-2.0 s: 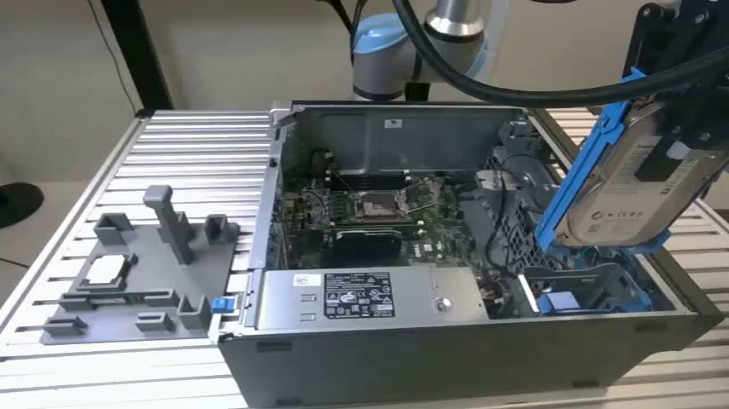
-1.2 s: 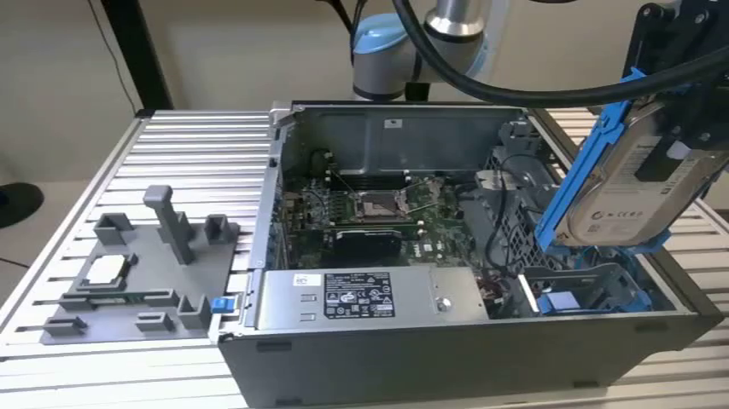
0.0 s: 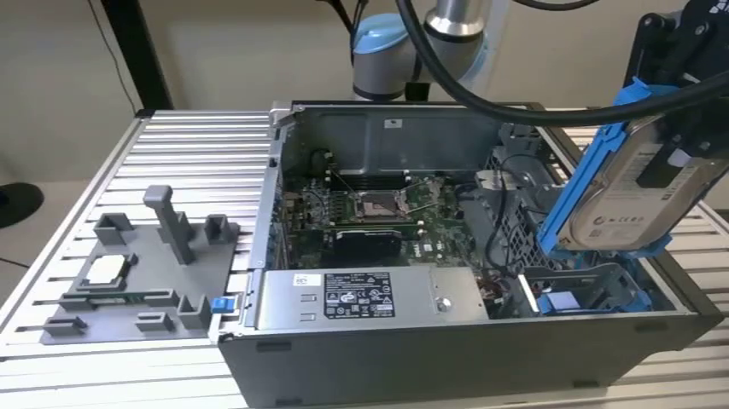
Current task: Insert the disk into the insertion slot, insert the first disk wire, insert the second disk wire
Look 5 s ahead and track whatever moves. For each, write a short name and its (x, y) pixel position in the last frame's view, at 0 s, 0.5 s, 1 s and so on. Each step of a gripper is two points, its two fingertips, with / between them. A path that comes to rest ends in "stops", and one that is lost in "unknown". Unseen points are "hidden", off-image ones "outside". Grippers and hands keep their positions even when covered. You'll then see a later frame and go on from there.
hard disk in blue caddy: (633, 178) (632, 182) (629, 186) (625, 191) (620, 198) (616, 204) (613, 207) (615, 212) (614, 219) (609, 226) (608, 225)
gripper: (637, 173)/(637, 173) (638, 177)/(638, 177) (637, 180)/(637, 180) (633, 187)/(633, 187) (628, 195)/(628, 195) (621, 201)/(621, 201) (618, 204)/(618, 204) (623, 210)/(623, 210) (626, 218)/(626, 218) (620, 222)/(620, 222) (614, 221)/(614, 221)

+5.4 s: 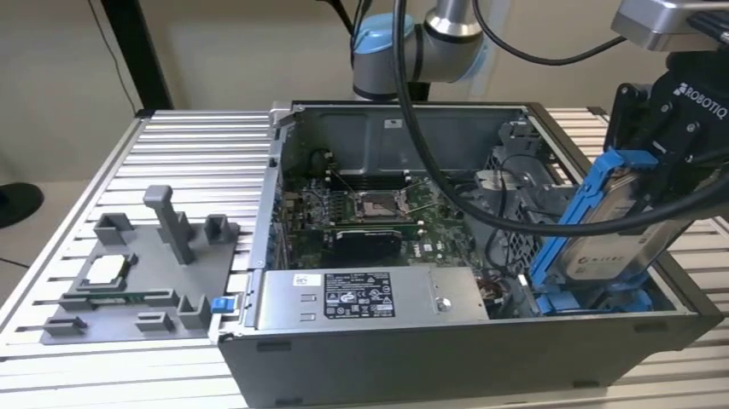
hard disk in blue caddy: (606, 224) (604, 226) (601, 228) (599, 232) (596, 236) (593, 240) (590, 245) (586, 260) (582, 274) (578, 289) (578, 289)
gripper: (616, 220)/(616, 220) (613, 221)/(613, 221) (611, 224)/(611, 224) (610, 227)/(610, 227) (605, 231)/(605, 231) (600, 237)/(600, 237) (597, 241)/(597, 241) (585, 195)/(634, 265) (592, 183)/(645, 253) (583, 182)/(632, 251) (569, 185)/(615, 252)

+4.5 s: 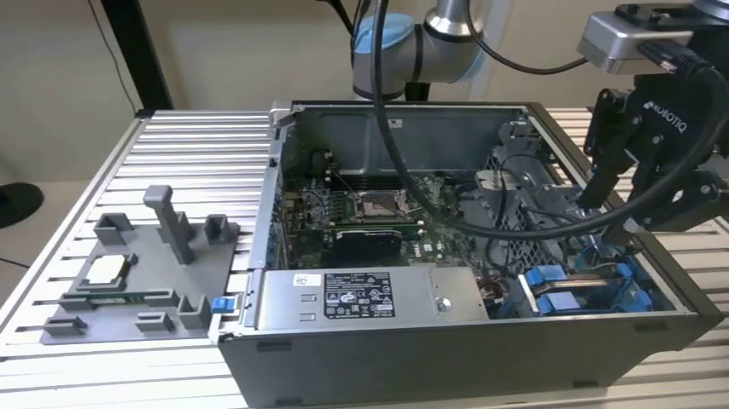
gripper: (583, 182)/(632, 251) (569, 185)/(615, 252) (567, 188)/(616, 255) (565, 190)/(613, 256) (562, 188)/(607, 254) (565, 187)/(610, 254) (560, 186)/(603, 253) (559, 185)/(603, 252) (561, 187)/(605, 254) (576, 228)/(576, 228) (574, 227)/(574, 227)

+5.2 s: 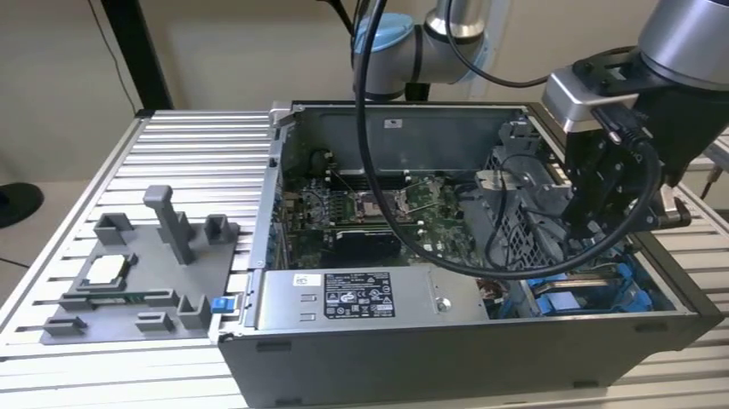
gripper: (574, 226)/(574, 226) (573, 226)/(573, 226) (573, 226)/(573, 226) (581, 226)/(581, 226) (588, 228)/(588, 228) (595, 230)/(595, 230) (602, 233)/(602, 233) (600, 239)/(600, 239) (599, 246)/(599, 246) (600, 250)/(600, 250) (602, 252)/(602, 252)

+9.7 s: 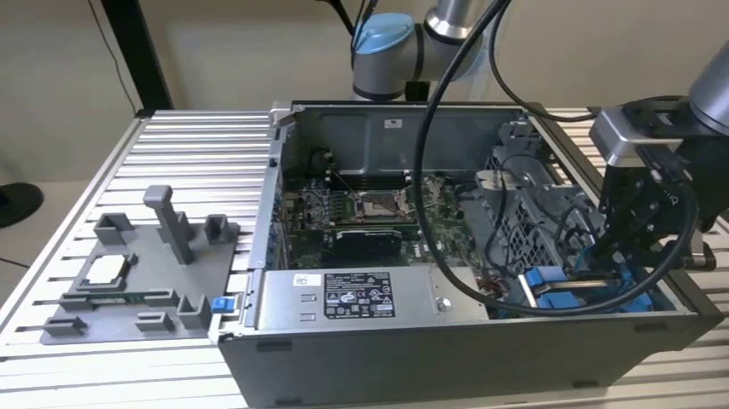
gripper: (600, 259)/(600, 259) (599, 259)/(599, 259) (599, 260)/(599, 260) (598, 262)/(598, 262) (599, 263)/(599, 263) (598, 265)/(598, 265) (595, 268)/(595, 268) (582, 234)/(617, 299) (585, 226)/(623, 296) (594, 213)/(635, 284) (600, 203)/(643, 274)

